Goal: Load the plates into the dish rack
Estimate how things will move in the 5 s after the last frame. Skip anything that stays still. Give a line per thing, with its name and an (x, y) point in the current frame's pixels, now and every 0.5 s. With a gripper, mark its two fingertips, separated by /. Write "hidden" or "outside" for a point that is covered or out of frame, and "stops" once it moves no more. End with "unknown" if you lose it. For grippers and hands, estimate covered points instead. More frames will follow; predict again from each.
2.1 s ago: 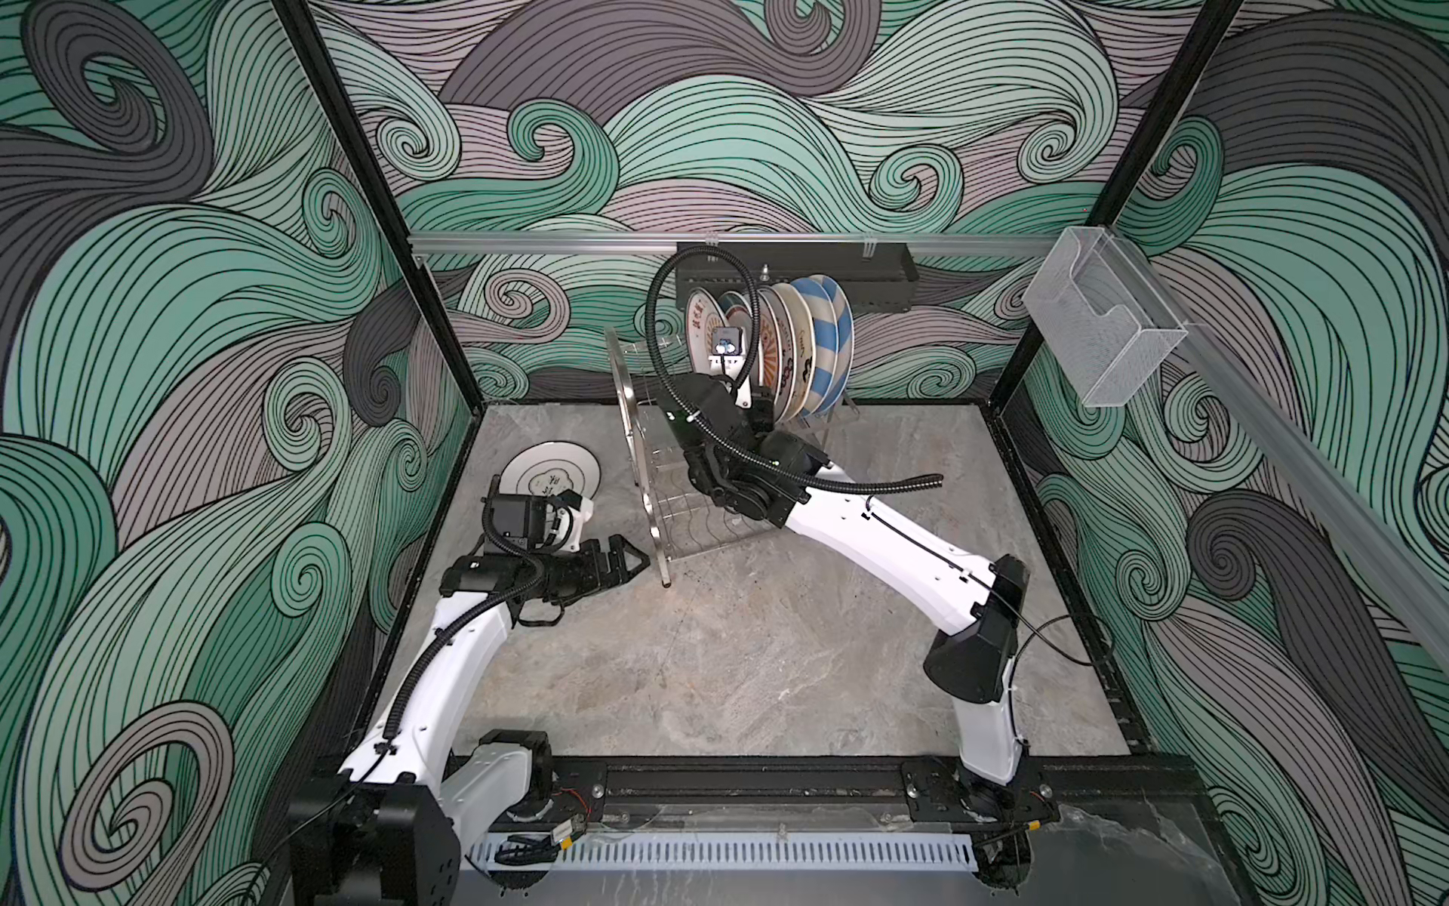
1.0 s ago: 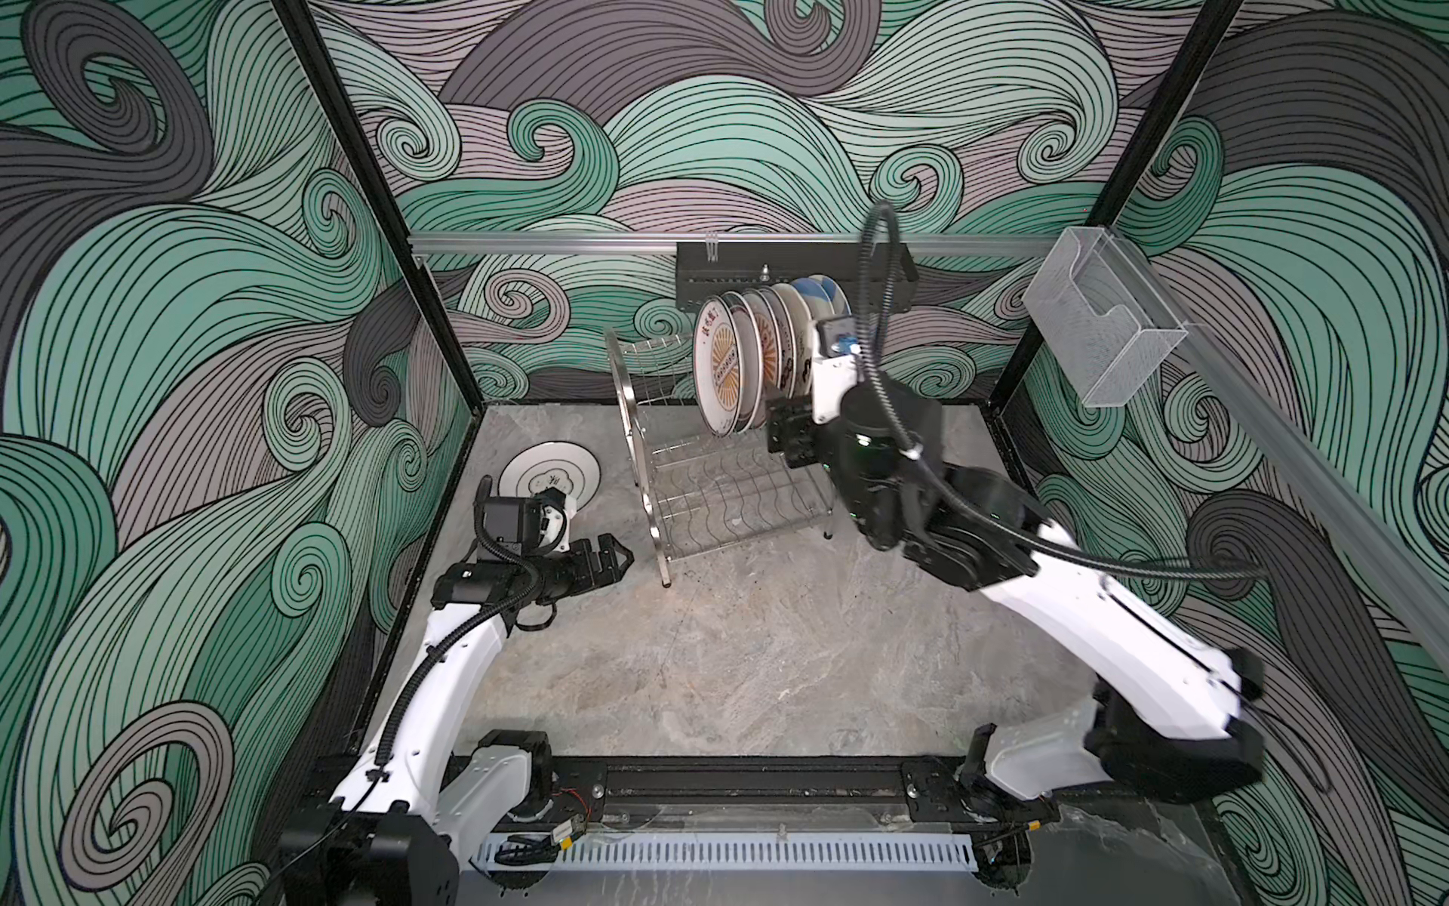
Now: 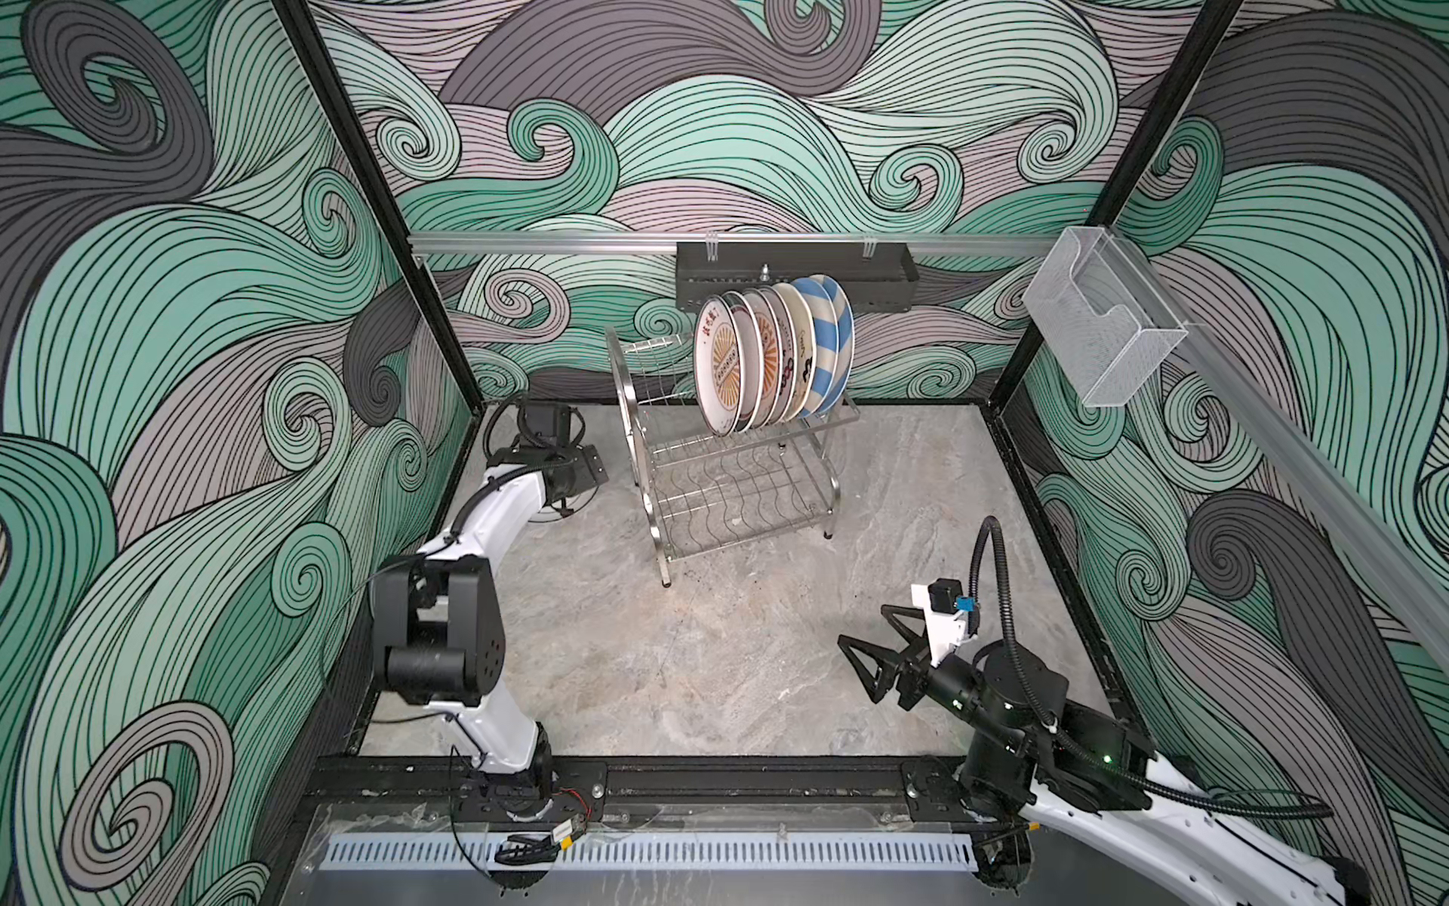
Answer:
white plate with dark rim and central characters: (550, 478) (550, 478) (549, 479) (549, 483) (553, 493) (565, 527) (580, 575) (590, 603) (595, 625) stops
robot's left gripper: (541, 494)/(592, 471) (558, 492)/(605, 472) (551, 500)/(596, 477) (554, 509)/(598, 485) (563, 525)/(605, 499) (587, 577)/(627, 546) (593, 625)/(635, 593) (617, 661)/(659, 628) (622, 664)/(664, 631) (629, 668)/(671, 637) (603, 597)/(654, 577)
robot's right gripper: (839, 640)/(879, 611) (845, 646)/(885, 616) (847, 648)/(888, 618) (850, 651)/(890, 621) (845, 652)/(888, 621) (839, 647)/(883, 618) (823, 651)/(867, 621) (777, 653)/(817, 640) (730, 649)/(766, 641) (675, 650)/(711, 646) (633, 653)/(663, 655)

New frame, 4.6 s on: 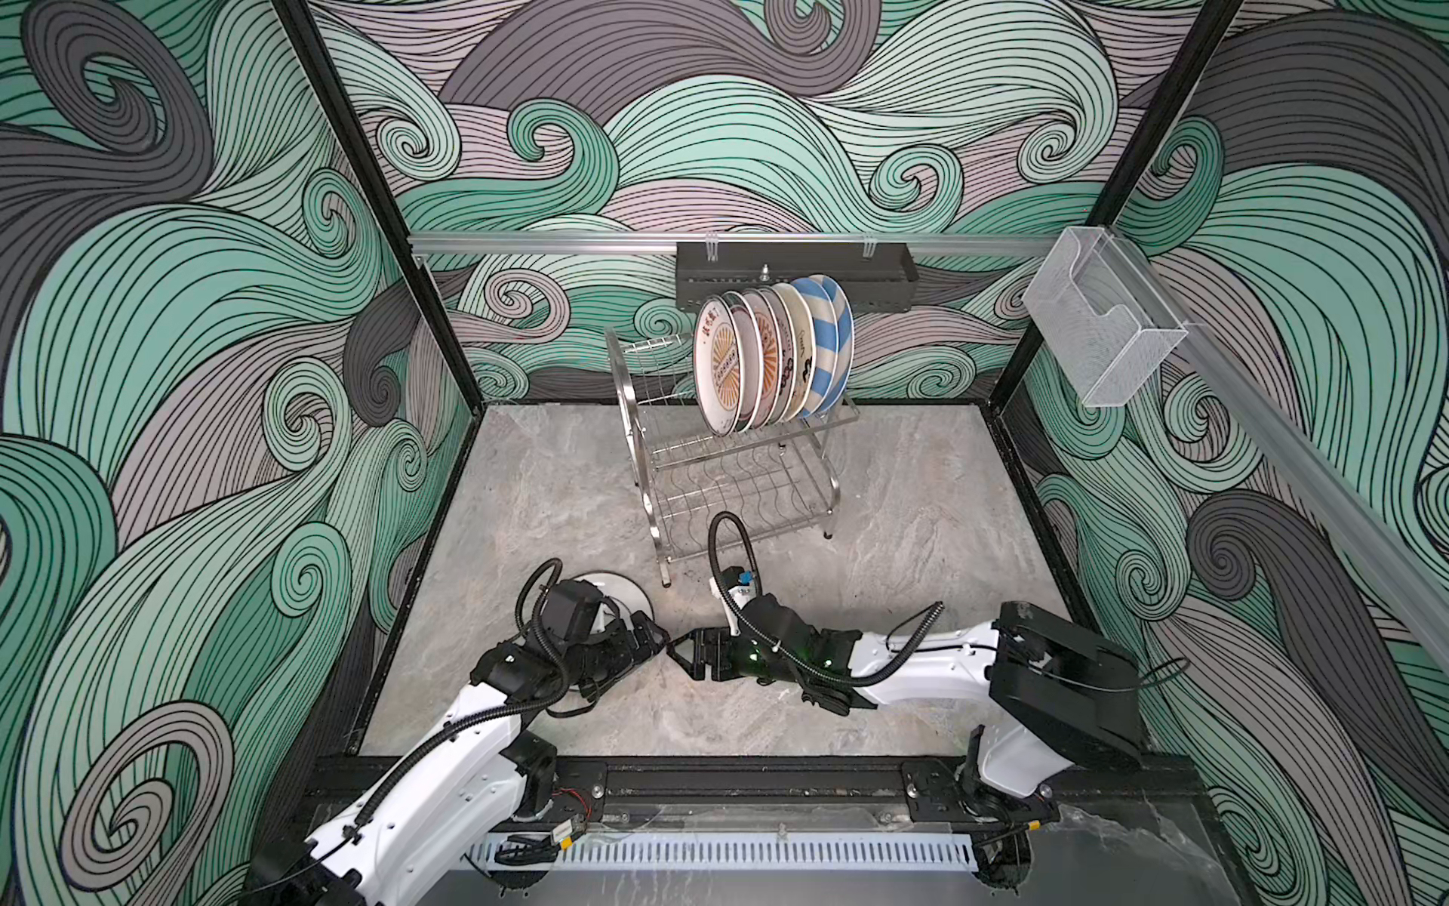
white plate with dark rim and central characters: (595, 630) (592, 631) (591, 632) (588, 632) (595, 636) (648, 664) (724, 604) (738, 494) (692, 383) (698, 333) (691, 345)
robot's left gripper: (626, 670)/(669, 639) (593, 591)/(645, 572) (552, 584)/(599, 554) (557, 580)/(602, 554) (557, 579)/(602, 553) (557, 579)/(602, 553) (566, 581)/(609, 555) (573, 581)/(614, 556) (579, 583)/(620, 559) stops
robot's right gripper: (669, 648)/(704, 644) (631, 652)/(660, 653) (629, 638)/(653, 642) (637, 631)/(643, 633) (646, 631)/(648, 632) (699, 648)/(702, 648) (786, 594)/(790, 593) (795, 485)/(800, 484) (742, 381)/(747, 379) (727, 346)/(732, 345) (723, 350)/(727, 349)

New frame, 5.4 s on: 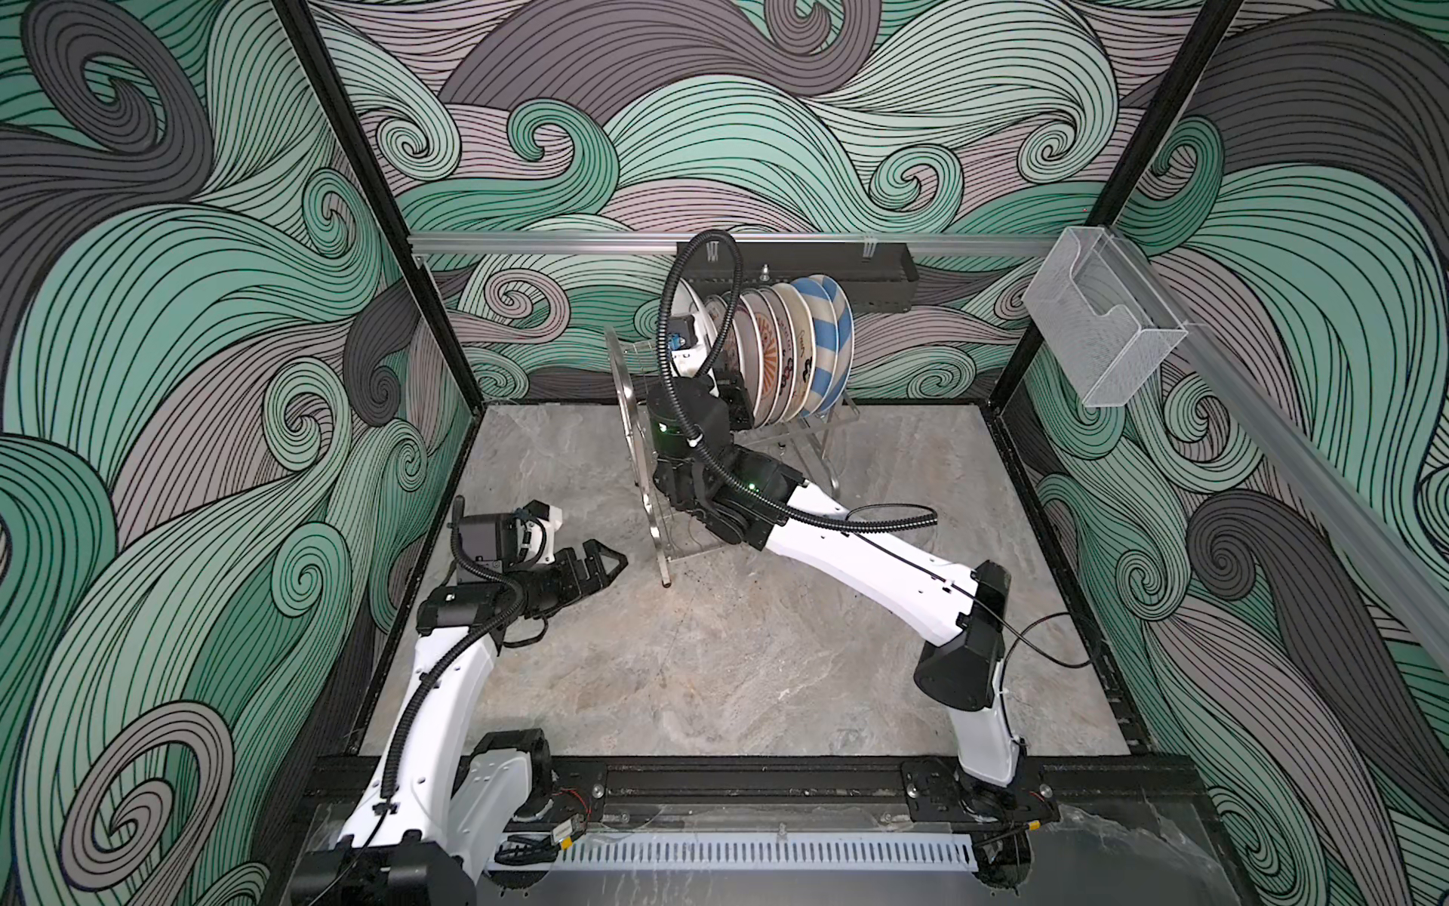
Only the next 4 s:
robot's left gripper: (585, 583)/(626, 561) (586, 585)/(627, 562) (586, 586)/(627, 563) (586, 586)/(627, 563) (582, 585)/(624, 562) (516, 544)/(571, 518) (493, 576)/(547, 550) (525, 529)/(578, 521) (528, 528)/(581, 521)
robot's right gripper: (722, 353)/(726, 353) (719, 359)/(723, 358) (720, 366)/(724, 366) (711, 369)/(729, 368) (697, 365)/(737, 356) (921, 443)/(1003, 438) (946, 550)/(1010, 565) (906, 525)/(961, 530) (898, 517)/(953, 519)

